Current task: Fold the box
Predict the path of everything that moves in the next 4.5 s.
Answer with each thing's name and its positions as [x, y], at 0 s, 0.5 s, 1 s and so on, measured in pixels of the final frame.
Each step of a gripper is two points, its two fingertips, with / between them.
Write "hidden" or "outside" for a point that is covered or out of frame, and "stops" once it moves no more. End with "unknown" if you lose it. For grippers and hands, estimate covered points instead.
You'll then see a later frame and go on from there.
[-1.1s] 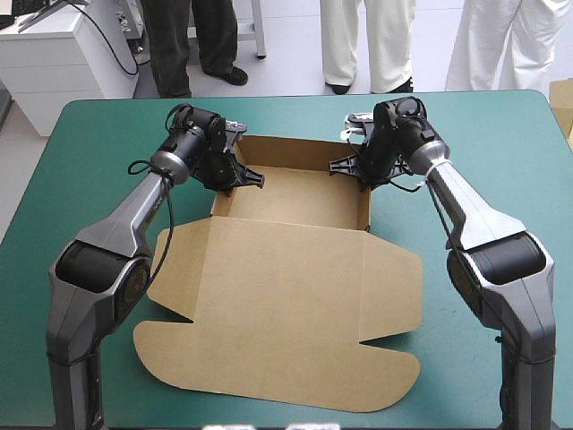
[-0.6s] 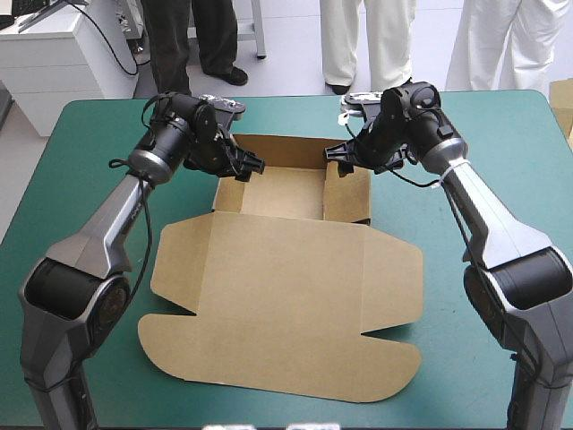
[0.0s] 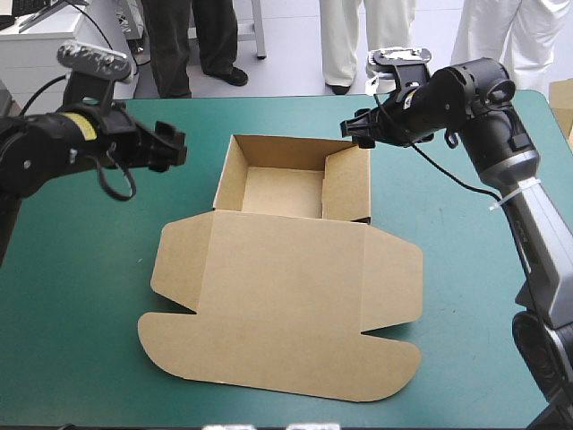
brown cardboard box: [287, 273] [287, 273] [288, 273] [328, 274] [398, 275] [468, 277] [479, 278] stops
left gripper: [161, 124]/[183, 134] [89, 252]/[133, 263] [58, 281]/[112, 299] [53, 281]/[108, 299] [48, 280]/[103, 296] [43, 278]/[99, 294] [39, 277]/[95, 292] [35, 275]/[92, 291] [23, 272]/[82, 286] [15, 263]/[76, 276]
right gripper: [357, 140]/[369, 147] [350, 165]/[374, 165] [352, 184]/[373, 183] [399, 189]/[412, 189] [475, 191]/[488, 191] [552, 192]/[563, 193] [555, 206]/[571, 206] [554, 182]/[571, 184] [515, 157]/[540, 160] [472, 221]/[507, 216]

